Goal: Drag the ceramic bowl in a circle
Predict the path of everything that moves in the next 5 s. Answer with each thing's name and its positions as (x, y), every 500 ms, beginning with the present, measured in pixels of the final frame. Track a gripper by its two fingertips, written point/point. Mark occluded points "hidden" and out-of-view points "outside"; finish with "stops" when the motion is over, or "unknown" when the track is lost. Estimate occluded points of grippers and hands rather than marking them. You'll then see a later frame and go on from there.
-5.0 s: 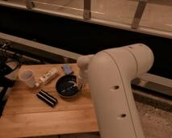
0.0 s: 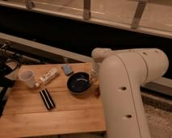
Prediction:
black ceramic bowl: (79, 83) (76, 84) (73, 84) (74, 85) (74, 82) (72, 81) (70, 81) (69, 81) stops
robot's right gripper: (91, 84)/(93, 84) (85, 84)/(87, 84) (80, 83)/(90, 84) (78, 81)/(91, 83) (82, 82)/(85, 83) (83, 82)/(84, 82) (82, 80)/(83, 80) (80, 79)/(81, 79) (79, 79)/(81, 79) (73, 79)/(86, 79) (73, 79)/(87, 80)

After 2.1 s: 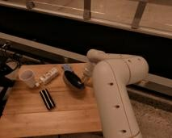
black ceramic bowl: (74, 81) (72, 81) (70, 81) (69, 81) (69, 81) (69, 81) (69, 81) (70, 81) (70, 80) (71, 80) (72, 80)
robot's right gripper: (83, 82)/(84, 83) (83, 81)/(84, 81) (81, 80)/(82, 80) (80, 79)/(81, 79) (78, 79)/(83, 79) (73, 78)/(86, 79) (73, 79)/(87, 80) (73, 81)/(87, 83) (76, 83)/(83, 83) (79, 83)/(80, 83) (78, 85)/(79, 85)

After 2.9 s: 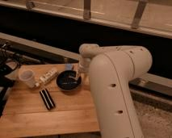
black ceramic bowl: (69, 81) (69, 81) (70, 80) (71, 80) (71, 80) (72, 79) (73, 79) (74, 79) (74, 79) (75, 78) (76, 78)
robot's right gripper: (73, 79)/(87, 80) (73, 81)/(87, 82) (75, 82)/(85, 83) (79, 83)/(80, 83) (77, 86)/(78, 86) (86, 81)/(87, 81) (103, 79)/(104, 80) (106, 80)/(107, 80) (97, 76)/(97, 77) (91, 77)/(92, 78) (86, 79)/(87, 79)

